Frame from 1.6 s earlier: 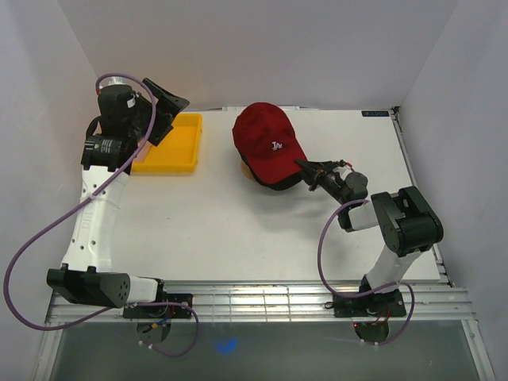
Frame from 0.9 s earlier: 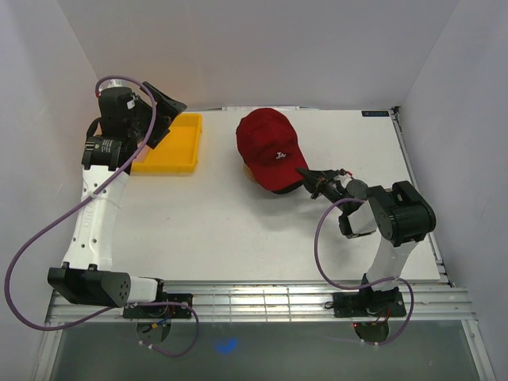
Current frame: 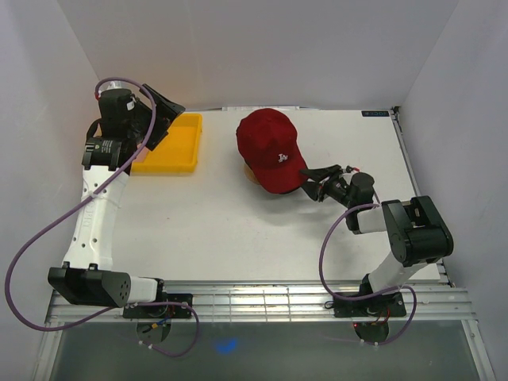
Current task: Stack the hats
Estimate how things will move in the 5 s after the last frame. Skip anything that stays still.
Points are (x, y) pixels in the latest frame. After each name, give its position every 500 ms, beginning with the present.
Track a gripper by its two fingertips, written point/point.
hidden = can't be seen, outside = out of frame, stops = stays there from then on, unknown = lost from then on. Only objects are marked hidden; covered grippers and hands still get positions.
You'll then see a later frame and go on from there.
pink baseball cap: (140, 140) (140, 140) (140, 140) (140, 140) (140, 140) (140, 140) (140, 140) (140, 140) (140, 140) (140, 138) (139, 125)
robot's left gripper: (167, 130)/(182, 109) (167, 132)/(183, 110) (166, 132)/(183, 111) (166, 132)/(183, 111) (166, 132)/(182, 111) (166, 133)/(182, 111) (137, 134)/(153, 111) (123, 136)/(141, 122) (123, 141)/(140, 130) (134, 133)/(134, 133) (125, 111)/(125, 111)
robot's right gripper: (300, 170)/(297, 180) (301, 173)/(300, 176) (305, 168)/(305, 171) (306, 169)/(307, 171) (306, 169)/(307, 172) (309, 185)/(315, 195) (315, 176)/(322, 188) (314, 183)/(323, 190) (312, 185)/(321, 190) (313, 184)/(323, 190) (308, 185)/(319, 190)

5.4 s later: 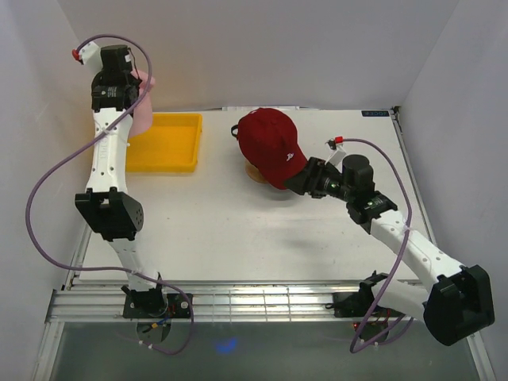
pink baseball cap: (136, 103) (178, 131) (200, 135) (204, 133) (202, 132) (204, 128) (228, 101) (250, 96) (271, 115) (274, 130) (275, 136)
robot's left gripper: (126, 86)/(126, 86) (170, 114)/(170, 114) (191, 121)/(191, 121) (195, 121)/(195, 121) (189, 119)/(189, 119) (187, 115)/(187, 115) (147, 84)/(167, 63) (160, 98)/(179, 80) (162, 102)/(181, 84) stops
robot's right gripper: (283, 182)/(295, 184) (231, 182)/(242, 182) (204, 172)/(218, 171) (191, 165)/(205, 165) (193, 161)/(204, 162) (200, 150)/(201, 150) (234, 108)/(234, 109) (268, 105)/(268, 107) (284, 124)/(284, 125) (292, 142)/(291, 146) (296, 145)/(292, 156)

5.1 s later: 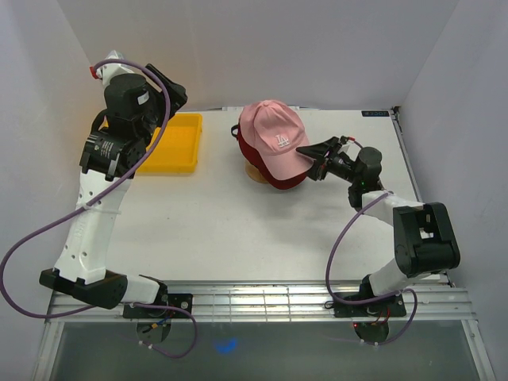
robot's left gripper: (163, 105)/(182, 88) (172, 111)/(191, 96) (188, 118)/(206, 106) (227, 121)/(245, 116) (230, 120)/(248, 117) (230, 124)/(248, 120) (221, 118)/(240, 115) (226, 123)/(243, 120) (226, 121)/(242, 118) (231, 123)/(242, 121) (232, 124)/(242, 123)
robot's right gripper: (297, 148)/(293, 160) (298, 156)/(296, 169) (292, 161)/(289, 175) (291, 166)/(288, 176) (300, 164)/(299, 167) (307, 163)/(306, 165) stops

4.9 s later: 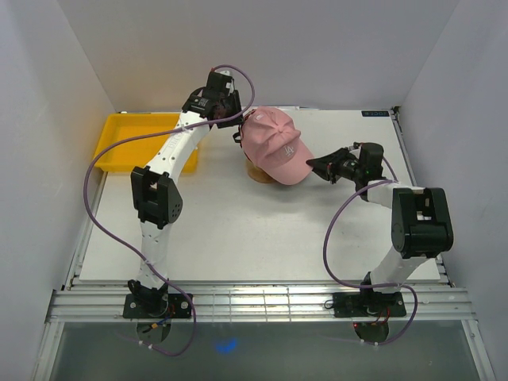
pink baseball cap: (276, 145) (275, 146) (276, 144) (276, 144) (276, 144) (276, 144) (272, 146) (263, 149) stops
robot's left gripper: (232, 124)/(242, 122) (232, 125)/(241, 123) (230, 127)/(240, 125) (227, 127)/(240, 125) (217, 121)/(236, 117) (224, 95)/(245, 92) (254, 111)/(273, 112) (249, 110)/(268, 111) (244, 110)/(264, 110) stops
robot's right gripper: (308, 164)/(308, 166) (308, 166)/(309, 169) (318, 187)/(318, 187) (323, 177)/(327, 183) (322, 154)/(330, 165) (313, 140)/(322, 150) (298, 146)/(310, 153) (295, 167)/(306, 174) (302, 165)/(313, 173) (292, 157)/(301, 166) (286, 172)/(294, 182)

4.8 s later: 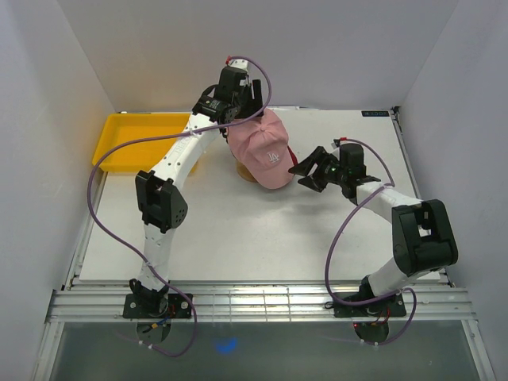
robot's left gripper: (241, 111)/(261, 110) (240, 111)/(260, 110) (240, 111)/(260, 110) (239, 111)/(259, 111) (238, 112)/(258, 111) (236, 111)/(256, 111) (234, 111)/(253, 110) (232, 110)/(252, 109) stops
robot's right gripper: (289, 170)/(297, 180) (282, 177)/(289, 189) (280, 173)/(283, 185) (282, 176)/(283, 183) (282, 172)/(283, 180) (283, 172)/(283, 174) (287, 169)/(287, 169) (285, 168)/(286, 169) (286, 168)/(287, 169) (297, 193)/(297, 193) (300, 193)/(300, 193)

